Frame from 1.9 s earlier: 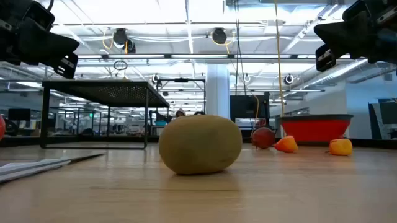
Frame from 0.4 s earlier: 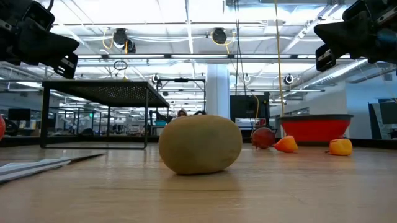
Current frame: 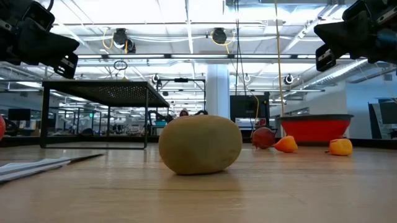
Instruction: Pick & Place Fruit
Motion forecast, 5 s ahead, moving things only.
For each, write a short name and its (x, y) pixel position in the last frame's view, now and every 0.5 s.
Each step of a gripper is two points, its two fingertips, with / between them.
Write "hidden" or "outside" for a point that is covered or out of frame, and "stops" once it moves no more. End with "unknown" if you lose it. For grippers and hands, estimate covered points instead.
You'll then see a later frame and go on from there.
robot's left gripper: (75, 43)/(73, 42) (75, 43)/(73, 42) (75, 43)/(73, 42) (81, 46)/(80, 45) (83, 48)/(82, 46) (84, 32)/(82, 30) (82, 13)/(80, 11) stops
robot's right gripper: (314, 47)/(314, 47) (314, 47)/(314, 47) (315, 37)/(315, 37) (305, 16)/(305, 16) (292, 30)/(292, 30) (290, 32)/(290, 32) (310, 67)/(310, 67) (330, 87)/(330, 87) (337, 91)/(339, 91) (332, 93)/(342, 90) (353, 113)/(369, 108)

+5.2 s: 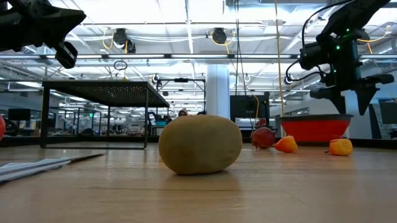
red colander with grey rim: (315, 129) (314, 129) (314, 129) (309, 125) (304, 122) (298, 118) (261, 81) (234, 51) (223, 38) (224, 28) (227, 23)
robot's left gripper: (82, 13)/(80, 11) (82, 13)/(80, 11) (82, 13)/(80, 11) (82, 13)/(80, 11) (82, 13)/(80, 11) (85, 6)/(84, 4) outside (102, 0)/outside outside outside outside
robot's right gripper: (347, 118)/(363, 114) (335, 118)/(351, 116) (335, 120)/(351, 118) (337, 127)/(348, 125) (338, 126)/(340, 125) (321, 105)/(322, 105) (281, 77)/(282, 77) (255, 59)/(255, 59) (245, 46)/(245, 46) (247, 32)/(247, 33) (253, 17)/(253, 17)

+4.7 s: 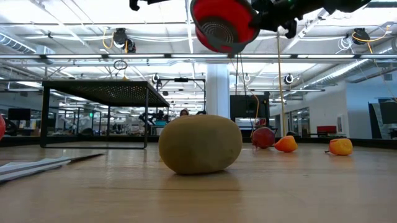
red colander with grey rim: (225, 24) (228, 22) (231, 21) (234, 24) (234, 26) (230, 25) (226, 24) (220, 27) (210, 35) (200, 43) (188, 48)
robot's left gripper: outside (193, 1)/(194, 1) (192, 3)/(197, 0) (190, 7)/outside (192, 6)/outside (193, 17)/(203, 11) (199, 14)/(200, 13) (195, 18)/(195, 17) (186, 35)/(186, 35) (174, 44)/(174, 44) (166, 56)/(167, 56)
robot's right gripper: (249, 25)/(249, 26) (255, 14)/(255, 14) (257, 15)/(257, 15) (260, 18)/(260, 18) (259, 17)/(260, 17) (253, 14)/(253, 14) (251, 12)/(252, 12) (245, 20)/(251, 22) (243, 17)/(253, 20) (249, 19)/(256, 22) (257, 24)/(257, 24)

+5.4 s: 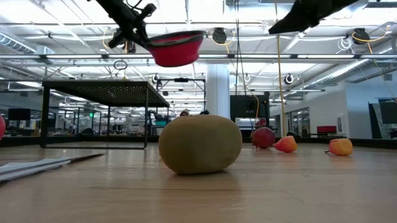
red colander with grey rim: (175, 49) (157, 56) (148, 63) (140, 69) (136, 72) (134, 74) stops
robot's left gripper: (151, 48)/(151, 48) (133, 55)/(133, 54) (120, 61)/(120, 60) (117, 68)/(117, 68) (112, 73)/(112, 73) (111, 73)/(111, 73) (110, 77)/(110, 77) (113, 78)/(113, 78) (109, 79)/(110, 79) (108, 80)/(111, 78) (105, 81)/(115, 77)
robot's right gripper: (270, 32)/(270, 32) (291, 16)/(291, 16) (298, 11)/(298, 11) stops

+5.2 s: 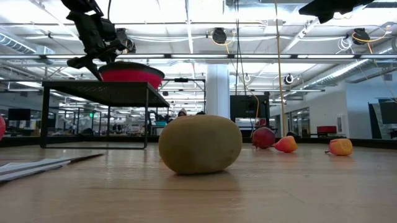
robot's left gripper: (103, 81)/(114, 76) (99, 66)/(108, 61) (103, 36)/(103, 36) (114, 14)/(114, 14) outside outside outside outside (13, 23)/(13, 23) outside/(7, 32) outside/(25, 38)
robot's right gripper: (299, 14)/(299, 14) (298, 17)/(298, 17) (297, 18)/(297, 18) (297, 18)/(297, 18) (299, 22)/(299, 22) (307, 17)/(307, 17) (316, 20)/(316, 20) (316, 39)/(316, 39) (319, 41)/(319, 41) stops

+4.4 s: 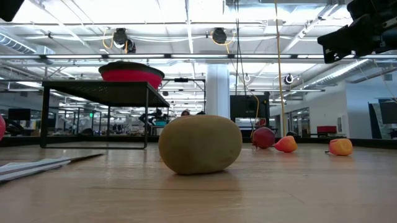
red apple: (1, 127) (1, 127) (1, 127) (1, 127) (1, 127) (1, 127) (1, 127) (5, 114) (11, 95) hidden hidden
robot's left gripper: outside outside/(21, 38) outside/(22, 57) outside outside outside outside outside (52, 89)/(88, 74) (188, 11)/outside outside

